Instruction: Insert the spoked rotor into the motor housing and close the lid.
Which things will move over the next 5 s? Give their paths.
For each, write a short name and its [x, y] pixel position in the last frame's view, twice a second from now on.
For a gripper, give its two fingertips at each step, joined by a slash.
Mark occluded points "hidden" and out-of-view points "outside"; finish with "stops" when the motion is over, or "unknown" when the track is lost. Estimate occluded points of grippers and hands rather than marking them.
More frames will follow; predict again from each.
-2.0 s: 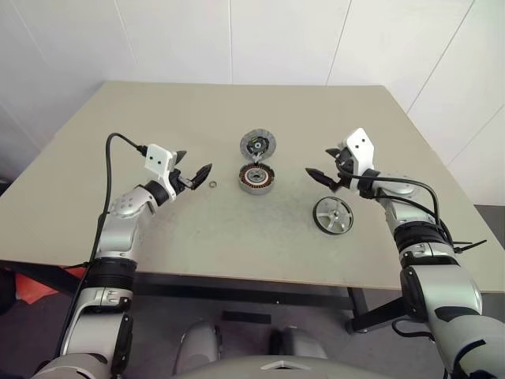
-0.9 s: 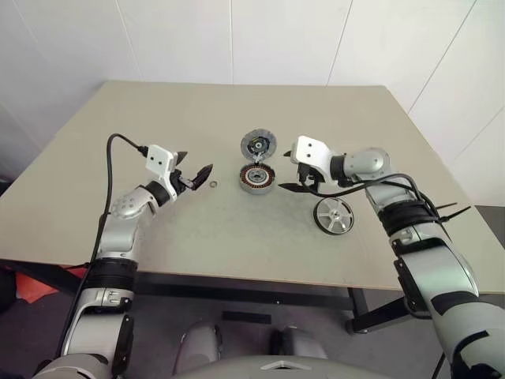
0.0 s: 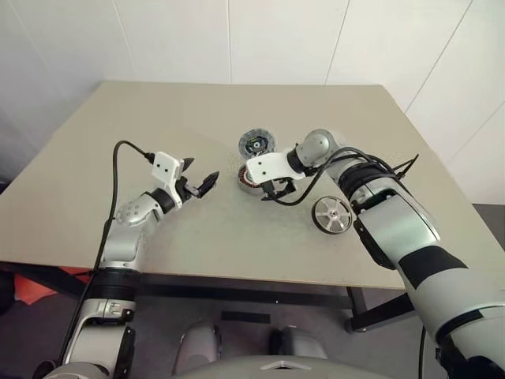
round grey motor lid: [256, 144] [256, 144] [252, 144] [252, 144] [251, 145] [250, 145] [251, 145] [251, 145] [252, 145] [252, 147] [251, 153]
left gripper: [195, 159]/[219, 171] [200, 163]/[224, 176] stops
right gripper: [263, 171]/[260, 200] [260, 168]/[257, 196] [256, 174]/[254, 200] [254, 177]/[253, 198] [252, 177]/[252, 197] [250, 177]/[250, 196] [249, 178]/[249, 196] [251, 178]/[251, 194] [252, 180]/[252, 191] [256, 182]/[256, 192] [262, 187]/[261, 198]

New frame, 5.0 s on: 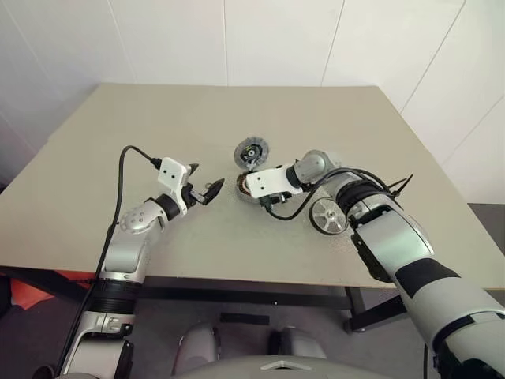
motor housing with copper coils: [254, 187] [258, 191] [263, 193] [267, 196] [268, 202] [264, 203] [268, 202] [265, 201] [269, 201] stops
round grey motor lid: [251, 153] [254, 157] [256, 160] [259, 162] [263, 167] [259, 167] [261, 167] [259, 165] [263, 164] [267, 164] [267, 164]
left gripper: [199, 164]/[225, 178] [199, 165]/[224, 179] [199, 165]/[224, 179] [199, 166]/[225, 179] [200, 167]/[226, 181] [199, 167]/[224, 181] [196, 176]/[219, 190] [198, 152]/[222, 166] [196, 163]/[221, 175] [196, 163]/[220, 176] [206, 169]/[226, 180]
right gripper: [262, 187]/[261, 198] [266, 188]/[267, 200] [270, 187]/[273, 202] [273, 190]/[277, 205] [276, 196]/[279, 212] [266, 188]/[275, 224] [271, 163]/[276, 193] [351, 84]/[332, 96] [350, 99]/[324, 111] [340, 147]/[323, 163] [337, 141]/[318, 159]

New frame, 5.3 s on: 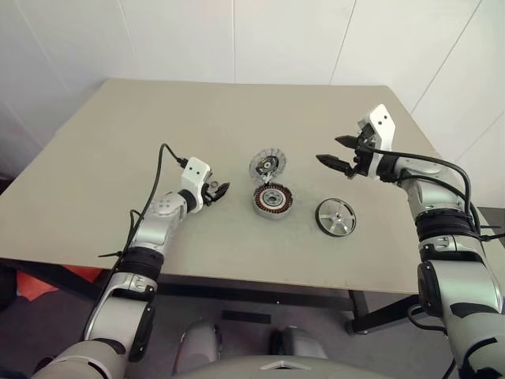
small metal ring: [214, 184] [214, 184] [213, 184] [213, 184] [213, 183] [234, 174] [259, 177] [269, 188] [277, 191] [280, 195] [281, 197]
left gripper: [212, 173]/[230, 182] [210, 176]/[228, 186] [210, 179]/[226, 188] [211, 182]/[220, 186] [211, 181]/[217, 184] [232, 172]/[236, 175] [256, 174]/[260, 178] [266, 185]/[270, 190] [275, 188]/[278, 193] [278, 192]/[281, 197] [280, 194]/[283, 199]
right gripper: [335, 138]/[316, 156] [337, 132]/[317, 149] [341, 125]/[319, 142] [345, 120]/[321, 136] [346, 118]/[322, 134] [344, 119]/[321, 135] [344, 119]/[321, 136] [345, 121]/[321, 139] [344, 121]/[321, 139] [342, 126]/[319, 144] [339, 140]/[319, 161]

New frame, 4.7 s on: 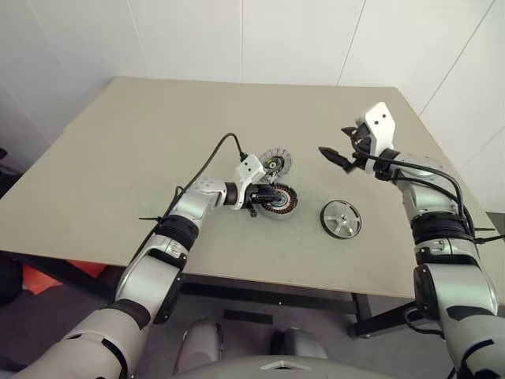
left gripper: [278, 193]/[281, 198] [281, 194]/[284, 199] [281, 194]/[285, 200] [276, 185]/[282, 193] [264, 167]/[272, 175] [244, 172]/[253, 179] [241, 172]/[250, 178] [235, 171]/[245, 178] [234, 171]/[244, 177] [238, 173]/[249, 179] [238, 173]/[247, 179]
right gripper: [341, 130]/[318, 147] [339, 148]/[320, 171] [336, 154]/[319, 177] [331, 155]/[314, 178] [319, 158]/[304, 182] [281, 178]/[275, 189] [285, 185]/[282, 188] [285, 189]/[282, 193] [282, 192]/[280, 196] [282, 184]/[280, 187] [275, 193]/[273, 196]

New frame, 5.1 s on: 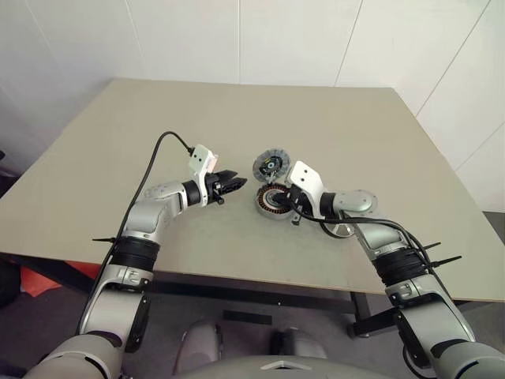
motor housing with copper coils: [275, 201] [277, 201] [279, 202] [282, 203] [283, 203] [282, 203] [278, 204] [278, 203] [276, 198] [274, 193] [275, 187]
round grey motor lid: [271, 165] [272, 165] [275, 166] [279, 167] [280, 167] [279, 168] [274, 169] [273, 170] [264, 168] [256, 167] [251, 166]
silver spoked rotor: [339, 219] [340, 219] [343, 221] [345, 222] [345, 223] [341, 221] [337, 218] [333, 219] [317, 208] [300, 198] [289, 190]
left gripper: [238, 173]/[247, 179] [238, 174]/[248, 180] [239, 175]/[249, 181] [245, 181]/[255, 187] [245, 185]/[255, 191] [241, 186]/[252, 192] [241, 187]/[251, 194] [241, 192]/[251, 199] stops
right gripper: [274, 195]/[271, 198] [293, 188]/[289, 192] [349, 180]/[343, 186] [374, 205]/[371, 206] [365, 224]/[363, 227] [349, 236]/[346, 239] [336, 226]/[333, 229] [336, 217]/[339, 223] [321, 205]/[323, 210] [305, 192]/[308, 198] [294, 183]/[297, 189]

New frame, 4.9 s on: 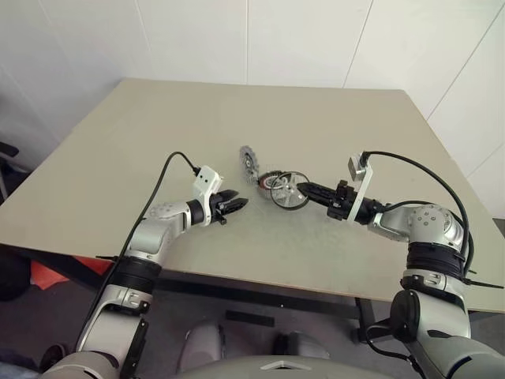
silver spoked rotor: [290, 190] [286, 185] [280, 179] [274, 181] [276, 183] [276, 184] [276, 182] [275, 181] [276, 183] [277, 187] [277, 187]
right gripper: [296, 185]/[298, 189] [290, 178]/[292, 184] [284, 173]/[285, 178] [278, 173]/[279, 179] [281, 175]/[281, 180] [281, 171]/[282, 175] [283, 167]/[284, 171] [283, 164]/[284, 168] [285, 163]/[285, 167] [289, 163]/[288, 166] [292, 167]/[287, 169]

